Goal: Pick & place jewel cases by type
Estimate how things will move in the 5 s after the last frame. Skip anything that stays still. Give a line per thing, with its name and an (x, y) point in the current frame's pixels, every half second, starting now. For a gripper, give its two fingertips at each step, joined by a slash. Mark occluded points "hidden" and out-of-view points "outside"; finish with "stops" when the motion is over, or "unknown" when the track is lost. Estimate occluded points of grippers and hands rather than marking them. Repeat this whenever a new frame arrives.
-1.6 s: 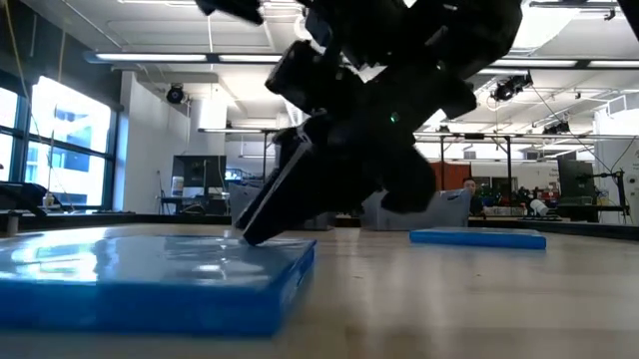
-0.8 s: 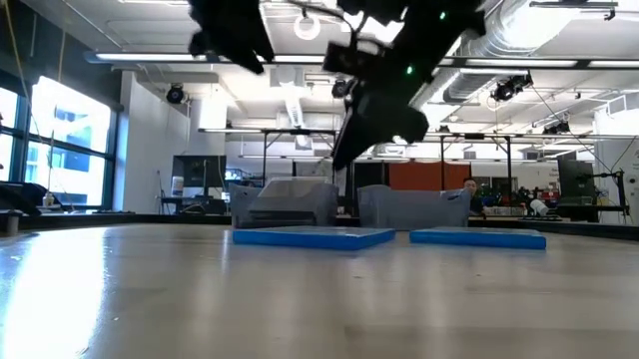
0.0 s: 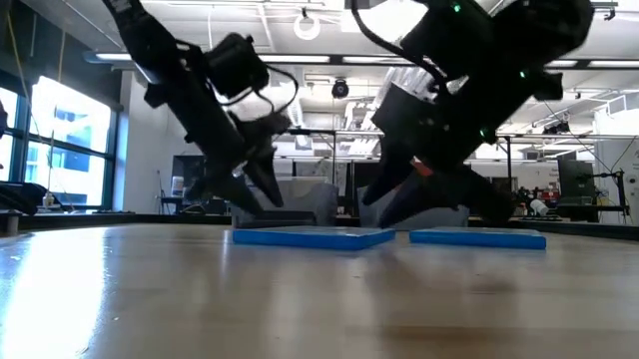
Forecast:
blue plastic disc case: (313, 237) (311, 237) (308, 237) (303, 231) (310, 219) (345, 230) (381, 241) (409, 249) (409, 249) (415, 240) (421, 230)
robot's left gripper: (265, 216)/(281, 205) (274, 237)/(290, 225) (279, 234)/(295, 222) (279, 252)/(296, 238) (302, 232)/(317, 214) (331, 197)/(340, 174) (331, 184)/(332, 181) (263, 225)/(278, 200) (293, 250)/(313, 229) (294, 277)/(318, 257) (322, 253)/(341, 233)
robot's right gripper: (378, 226)/(364, 206) (385, 237)/(368, 216) (379, 243)/(360, 221) (370, 245)/(353, 222) (374, 228)/(360, 204) (386, 192)/(375, 169) (394, 171)/(386, 146) (415, 190)/(399, 162) (502, 263)/(467, 230) (458, 255)/(427, 224) (434, 237)/(411, 208)

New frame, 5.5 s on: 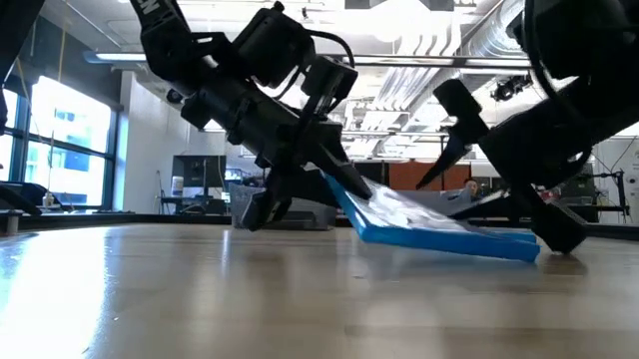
blue plastic disc case: (427, 220) (432, 172) (423, 131) (409, 136) (402, 164) (399, 184) (401, 191) (403, 198) stops
blue plastic disc case: (473, 236) (473, 236) (473, 236) (473, 236) (473, 236) (473, 236) (473, 236) (472, 236) (476, 237) (485, 240) (493, 242)
robot's left gripper: (361, 213)/(368, 202) (395, 165)/(398, 158) (410, 105)/(412, 102) (387, 155)/(390, 154) (377, 180)/(383, 177) (373, 141)/(385, 137) (385, 144)/(397, 136) (388, 221)/(403, 216) (390, 225)/(405, 218) (373, 232)/(387, 224) (417, 214)/(435, 206)
robot's right gripper: (432, 219)/(414, 191) (452, 117)/(446, 89) (475, 44)/(482, 27) (472, 36)/(478, 23) (469, 36)/(474, 23) (466, 32)/(469, 21) (468, 72)/(466, 59) (481, 159)/(474, 152) (487, 247)/(481, 239) (493, 217)/(477, 211) (570, 225)/(546, 213)

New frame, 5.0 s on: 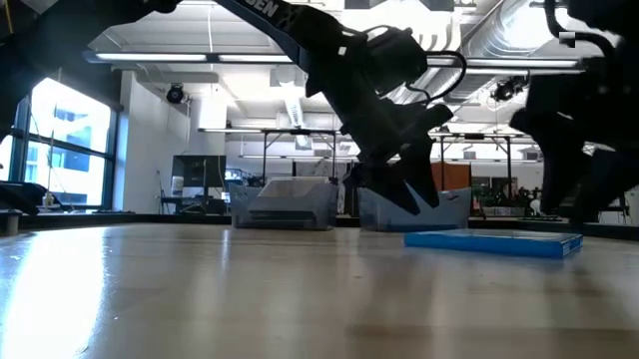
blue plastic disc case: (493, 242) (490, 242) (486, 242) (483, 242) (480, 242) (477, 227) (462, 201) (455, 199) (466, 192) (445, 180) (414, 167)
robot's left gripper: (417, 214)/(435, 206) (444, 238)/(463, 226) (440, 231)/(457, 214) (428, 225)/(444, 209) (431, 246)/(451, 235) (441, 228)/(459, 213) (440, 186)/(456, 171) (435, 190)/(449, 176) (440, 183)/(442, 180) (432, 171)/(434, 169) (408, 144)/(410, 143)
robot's right gripper: (570, 225)/(546, 213) (577, 244)/(544, 225) (578, 255)/(546, 230) (577, 254)/(545, 230) (558, 250)/(529, 226) (543, 244)/(518, 221) (494, 213)/(486, 192) (467, 206)/(461, 186) (464, 187)/(460, 165) (462, 93)/(460, 71) (470, 82)/(466, 62)

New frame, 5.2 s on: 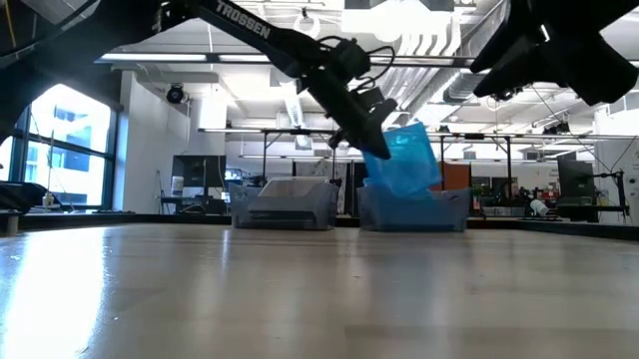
blue plastic disc case: (401, 162) (402, 181) (405, 200) stops
blue plastic disc case: hidden hidden hidden hidden hidden (535, 261) (535, 261) (535, 261) (527, 260) (514, 247) (521, 223)
robot's left gripper: (388, 159)/(389, 158) (377, 165)/(383, 164) (362, 108)/(373, 105) (398, 74)/(404, 63) (407, 60)/(414, 47) (369, 79)/(380, 72) (362, 162)/(373, 147) (384, 243)/(411, 220) (412, 258)/(443, 231) (414, 259)/(445, 230) (461, 216)/(486, 177)
robot's right gripper: (475, 91)/(471, 71) (481, 104)/(475, 84) (522, 138)/(503, 124) outside outside (495, 216)/(477, 185) (598, 172)/(557, 142) outside outside (626, 257)/(581, 215) outside/(609, 226)

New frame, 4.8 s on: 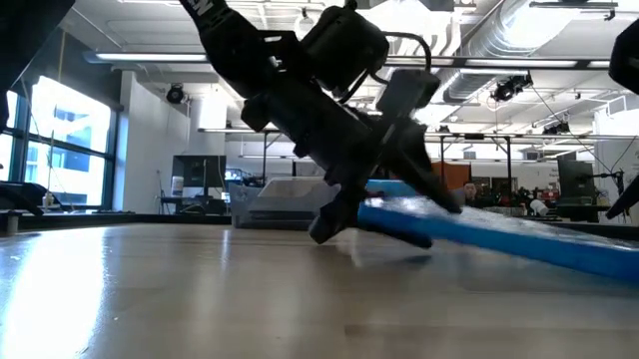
blue plastic disc case: (518, 237) (525, 200) (522, 206) (506, 183) (449, 111) (429, 135) (409, 160) (395, 181) (402, 189) (406, 193) (406, 193)
robot's left gripper: (429, 249)/(458, 218) (470, 202)/(493, 160) (470, 195)/(475, 186) (466, 174)/(468, 169) (438, 118)/(440, 115) (385, 159)/(387, 157) (378, 172)/(384, 168) (358, 180)/(373, 175) (363, 172)/(379, 167) (325, 103)/(338, 98) (244, 17)/(250, 2)
robot's right gripper: outside/(599, 229) outside/(611, 209) outside/(610, 200) (631, 89)/(610, 50) (575, 56)/(564, 23) (546, 93)/(535, 66) (531, 105)/(521, 79) (533, 107)/(523, 82) (530, 111)/(519, 86) (526, 97)/(517, 71) (505, 22)/(506, 17)

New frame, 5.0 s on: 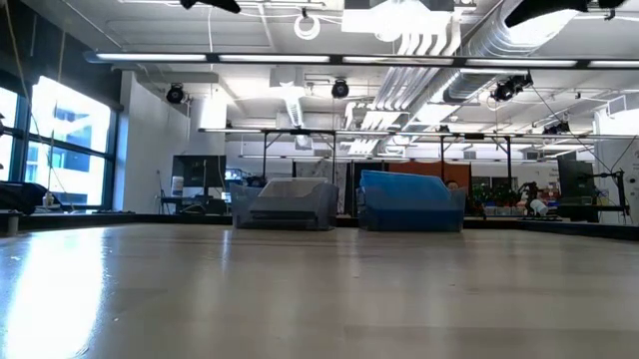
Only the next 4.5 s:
robot's left gripper: (244, 17)/(250, 2) (203, 53)/(199, 34) (172, 20)/(154, 6) (178, 83)/(165, 70) (169, 96)/(150, 83) stops
robot's right gripper: (505, 22)/(506, 17) (526, 22)/(518, 31) outside (568, 23)/(546, 31) (571, 33)/(548, 42) stops

